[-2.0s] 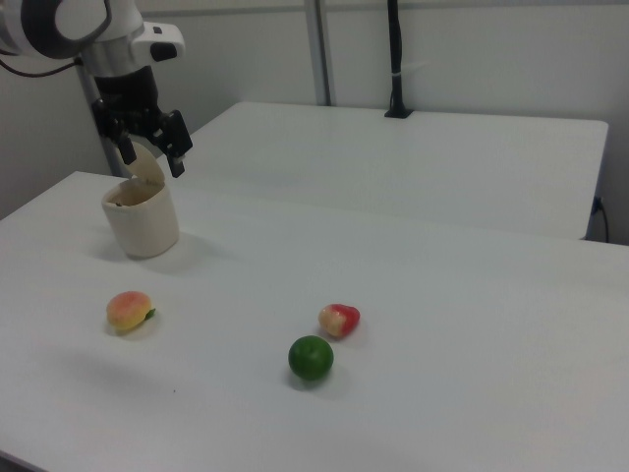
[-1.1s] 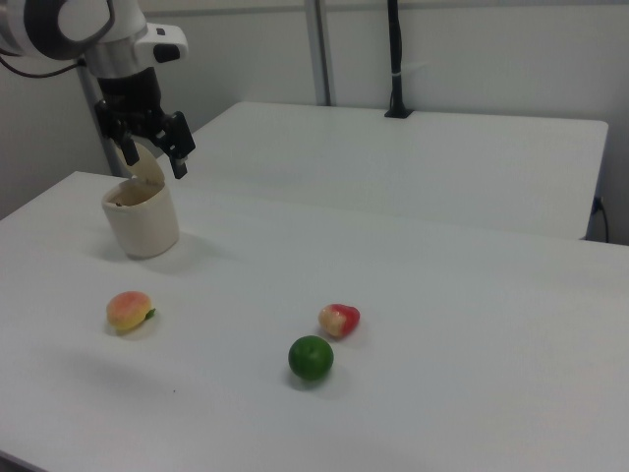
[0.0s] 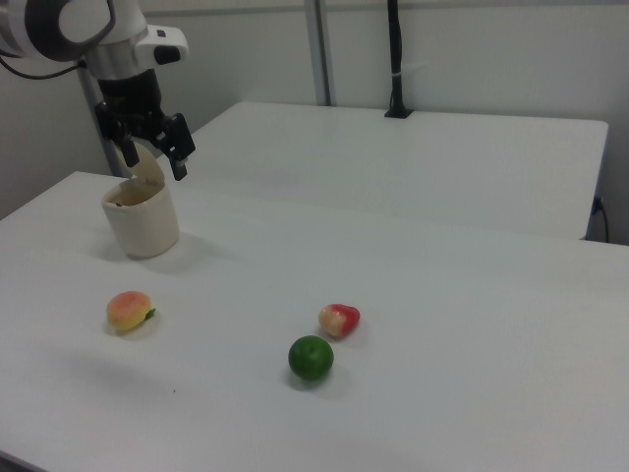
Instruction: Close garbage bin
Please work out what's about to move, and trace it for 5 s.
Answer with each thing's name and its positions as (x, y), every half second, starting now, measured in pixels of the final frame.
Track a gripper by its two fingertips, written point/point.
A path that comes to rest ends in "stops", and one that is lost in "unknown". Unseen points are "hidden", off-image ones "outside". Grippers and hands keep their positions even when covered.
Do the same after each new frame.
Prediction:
gripper: (181, 176)/(137, 165) (177, 180)/(135, 169) (163, 186)/(156, 184) (150, 179)/(150, 179) (133, 148)/(132, 148) (128, 128)/(128, 128) (127, 120)/(126, 120) (133, 127)/(133, 127) (145, 133)/(144, 133) (149, 141)/(149, 141) (152, 145)/(151, 145)

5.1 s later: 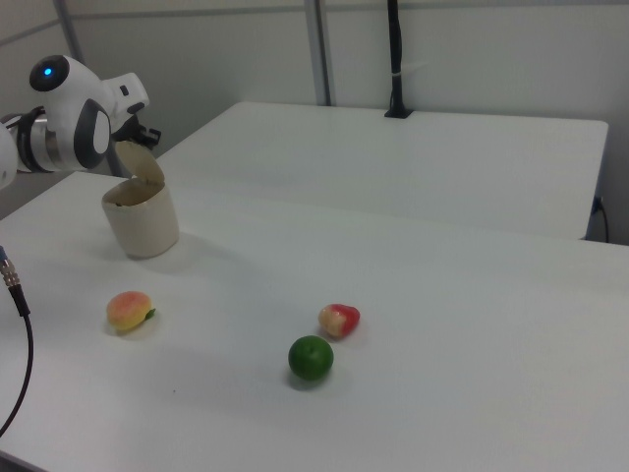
beige garbage bin lid: (141, 163) (138, 166) (136, 169) (135, 181) (135, 188) (135, 191) stops
gripper: (151, 145)/(151, 145) (150, 149)/(150, 149) (143, 158)/(143, 158) (139, 176)/(138, 176) (127, 189)/(127, 189) (123, 192)/(122, 192) (123, 196)/(123, 196) (123, 196)/(123, 196) (125, 191)/(125, 191) (133, 174)/(133, 174) (133, 161)/(133, 161)

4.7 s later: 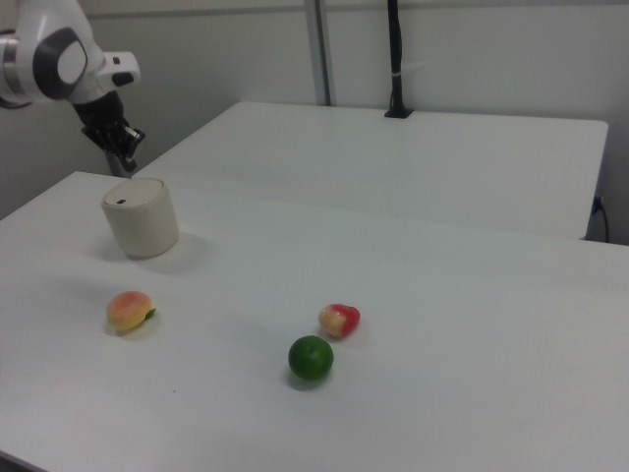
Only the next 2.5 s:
gripper: (133, 168)/(132, 167) (128, 164)/(128, 164) (130, 188)/(130, 188) (172, 189)/(153, 183) (209, 176)/(165, 163) (212, 181)/(165, 172)

